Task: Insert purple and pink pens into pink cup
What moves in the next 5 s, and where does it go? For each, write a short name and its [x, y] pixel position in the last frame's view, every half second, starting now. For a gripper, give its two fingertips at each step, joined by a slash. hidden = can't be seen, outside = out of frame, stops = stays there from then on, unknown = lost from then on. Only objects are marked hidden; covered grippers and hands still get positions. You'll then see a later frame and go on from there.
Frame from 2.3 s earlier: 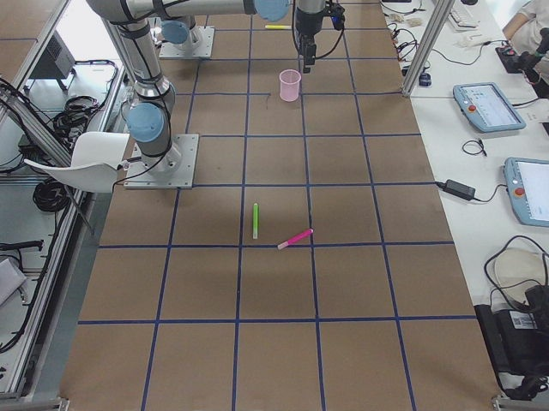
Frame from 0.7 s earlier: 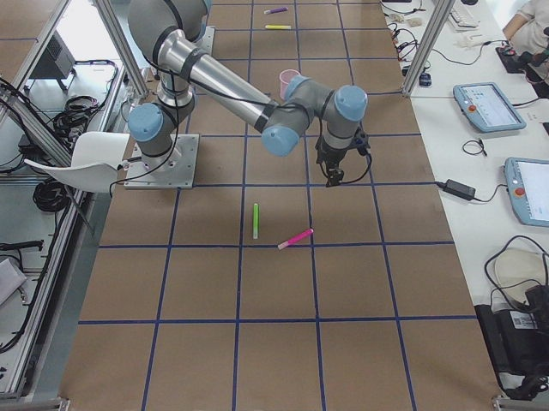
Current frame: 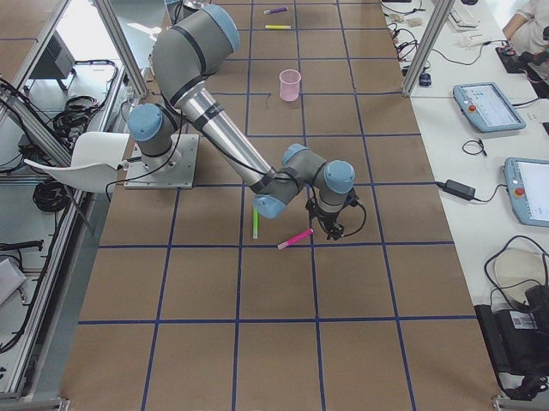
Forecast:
pink pen: [295, 239] [295, 239] [295, 239] [297, 236] [301, 172] [305, 108] [305, 66] [298, 70] [294, 78] [292, 82] [292, 82]
robot's left gripper: outside outside/[290, 2] [282, 2]/[288, 10] [282, 6]/[287, 12] [282, 9]/[285, 13] [284, 7]/[285, 8] outside outside outside [312, 2]/[314, 4] [311, 18]/[314, 20]
robot's right gripper: [313, 219]/[329, 238] [303, 228]/[318, 244] [305, 234]/[310, 240] [312, 216]/[315, 219] [326, 129]/[328, 132] [325, 68]/[327, 70] [313, 51]/[316, 54] [307, 55]/[309, 58] [303, 58]/[308, 64] [308, 57]/[318, 71] [311, 63]/[321, 80]

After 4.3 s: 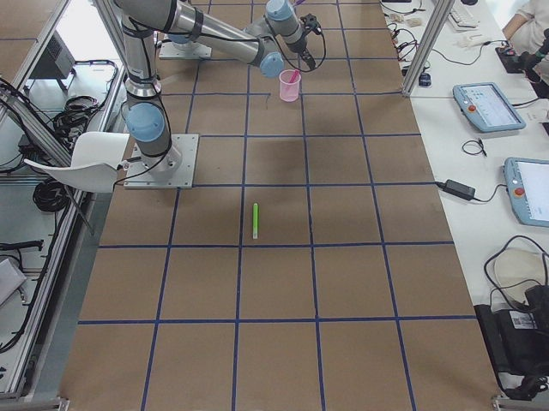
purple pen: hidden hidden hidden [295, 57] [294, 67] [292, 75] [292, 79] stops
robot's left gripper: outside [313, 12]/[316, 13] [306, 29]/[308, 31] [305, 43]/[308, 44] [303, 50]/[306, 52] [297, 57]/[300, 58] [295, 60]/[299, 62] [289, 54]/[304, 62] [297, 39]/[308, 51] [298, 11]/[303, 23] outside
robot's right gripper: [304, 56]/[313, 68] [312, 64]/[322, 80] [310, 64]/[320, 80] [300, 64]/[307, 81] [290, 61]/[292, 80] [287, 61]/[288, 80] [287, 61]/[288, 80] [288, 64]/[289, 83] [288, 64]/[288, 82] [292, 61]/[292, 79] [293, 61]/[292, 79]

